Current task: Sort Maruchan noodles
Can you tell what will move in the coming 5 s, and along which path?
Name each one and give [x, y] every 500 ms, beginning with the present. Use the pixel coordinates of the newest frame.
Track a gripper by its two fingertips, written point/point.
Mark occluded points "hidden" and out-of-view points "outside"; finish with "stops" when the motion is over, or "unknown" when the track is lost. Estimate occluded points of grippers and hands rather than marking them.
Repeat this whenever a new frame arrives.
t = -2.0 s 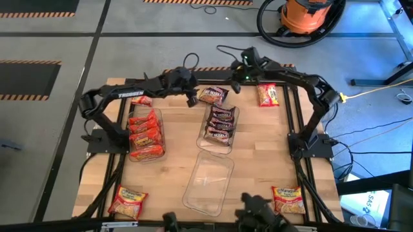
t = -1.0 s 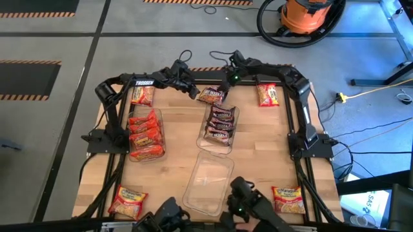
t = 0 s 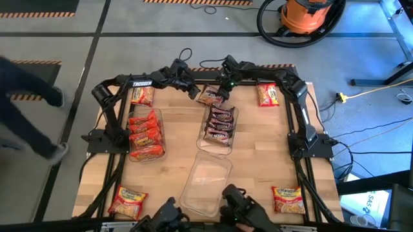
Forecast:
dark noodle packet: [210, 96] [210, 90] [213, 95] [215, 116] [215, 115] [217, 114] [218, 114] [219, 114] [219, 114] [219, 120] [218, 134]
robot's left gripper: [199, 88]/[201, 91] [196, 79]/[198, 83] [194, 83]/[196, 88] [196, 99]/[198, 106] [202, 97]/[206, 108] [216, 96]/[218, 106] [217, 105]/[218, 114] [218, 113]/[218, 117] [218, 113]/[218, 115] [217, 123]/[216, 124] [216, 138]/[216, 139]
robot's right gripper: [216, 96]/[216, 95] [215, 85]/[215, 85] [217, 90]/[217, 90] [218, 119]/[218, 119] [232, 117]/[232, 117] [240, 126]/[240, 126] [240, 132]/[240, 132] stops

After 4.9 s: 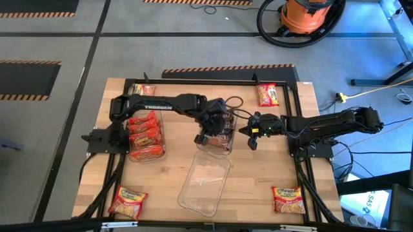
dark noodle packet: [218, 131] [217, 142] [216, 144] [216, 145] [215, 145] [214, 145] [214, 135] [215, 127] [215, 122] [215, 118] [213, 112]
clear container of dark noodle packets: [217, 129] [217, 129] [217, 129] [217, 129] [217, 129] [217, 129] [217, 119] [217, 111] [216, 106] [215, 102] [214, 98]
robot's left gripper: [216, 134]/[216, 136] [216, 142]/[215, 144] [217, 139]/[215, 145] [200, 130]/[198, 136] [193, 124]/[193, 130] [197, 128]/[198, 133] [201, 121]/[202, 126] [199, 106]/[201, 112] [196, 99]/[199, 104] [198, 114]/[199, 119] [195, 102]/[198, 106]
robot's right gripper: [239, 131]/[239, 131] [239, 131]/[239, 131] [238, 134]/[239, 131] [238, 136]/[240, 129] [237, 137]/[238, 133] [233, 135]/[233, 135] [233, 123]/[233, 123] [233, 111]/[233, 111] [231, 101]/[231, 101] [230, 115]/[230, 115] [227, 106]/[227, 106]

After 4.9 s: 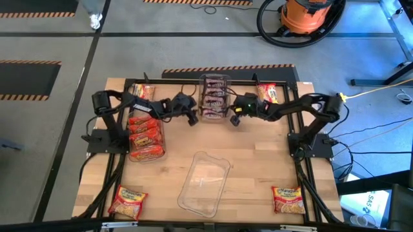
clear plastic container: [204, 184] [204, 184] [204, 184] [205, 185] [206, 185] [213, 174] [216, 164] stops
robot's left gripper: [197, 105]/[199, 110] [191, 102]/[194, 107] [190, 134]/[191, 140] [183, 158]/[183, 165] [188, 169]/[187, 176] [194, 169]/[194, 176] [197, 154]/[198, 161] [195, 140]/[196, 147] [189, 102]/[194, 110] [155, 76]/[166, 80] [139, 84]/[150, 87]
robot's right gripper: [228, 108]/[228, 108] [233, 106]/[233, 106] [231, 142]/[231, 142] [236, 174]/[236, 174] [229, 183]/[229, 183] [226, 162]/[226, 162] [230, 154]/[230, 154] [241, 142]/[241, 142] [251, 123]/[251, 123] [242, 125]/[242, 125] [239, 126]/[239, 126]

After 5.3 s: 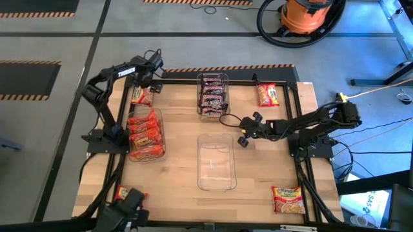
red and yellow Maruchan packet: [143, 95] [149, 98] [159, 100] [162, 101] [164, 102] [166, 103] [166, 104] [180, 114] [198, 125] [213, 136] [217, 146]
robot's left gripper: [139, 87]/[150, 91] [151, 93]/[160, 99] [165, 92]/[171, 100] [154, 86]/[162, 91] [154, 93]/[162, 97] [162, 100]/[167, 101] [166, 101]/[167, 102] [171, 98]/[171, 98] [187, 112]/[187, 112] [210, 134]/[210, 134] [217, 144]/[217, 144]
robot's right gripper: [239, 127]/[239, 127] [238, 127]/[238, 127] [238, 127]/[238, 127] [238, 127]/[238, 127] [237, 128]/[237, 128] [236, 129]/[236, 129] [236, 129]/[236, 129] [236, 129]/[236, 129] [239, 138]/[239, 138] [246, 143]/[246, 143] [246, 144]/[246, 144]

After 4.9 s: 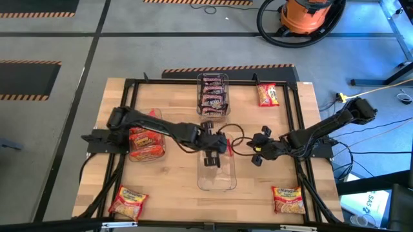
red and yellow Maruchan packet: [288, 200] [288, 200] [288, 200] [288, 200] [287, 200] [277, 193] [258, 172] stops
robot's left gripper: [217, 143]/[217, 143] [216, 143]/[217, 144] [217, 145]/[217, 150] [221, 166]/[221, 171] [224, 186]/[224, 192] [227, 184]/[227, 190] [227, 184]/[227, 190] [230, 185]/[230, 191] [237, 177]/[238, 183] [239, 181]/[239, 186] [238, 183]/[238, 189]
robot's right gripper: [246, 144]/[246, 144] [246, 144]/[246, 144] [246, 145]/[246, 145] [263, 180]/[263, 180] [289, 202]/[289, 202] [270, 195]/[270, 195] [259, 172]/[259, 172] [267, 163]/[267, 161] [265, 169]/[268, 158] [262, 170]/[266, 162] [260, 173]/[263, 167]

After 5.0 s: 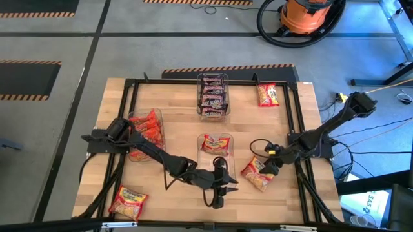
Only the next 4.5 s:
clear plastic container: [216, 162] [216, 162] [216, 162] [216, 162] [216, 162] [216, 162] [216, 162] [210, 159] [204, 155] [200, 153]
robot's left gripper: [238, 183]/[238, 189] [238, 183]/[238, 188] [238, 182]/[238, 188] [237, 186]/[236, 192] [236, 187]/[235, 193] [237, 187]/[236, 193] [250, 195]/[249, 201] [252, 190]/[252, 195] [237, 178]/[237, 183] [252, 189]/[253, 194]
robot's right gripper: [260, 173]/[263, 167] [256, 177]/[258, 172] [254, 174]/[254, 173] [251, 176]/[251, 176] [256, 171]/[256, 171] [255, 168]/[257, 158] [249, 166]/[251, 157] [249, 169]/[251, 161] stops

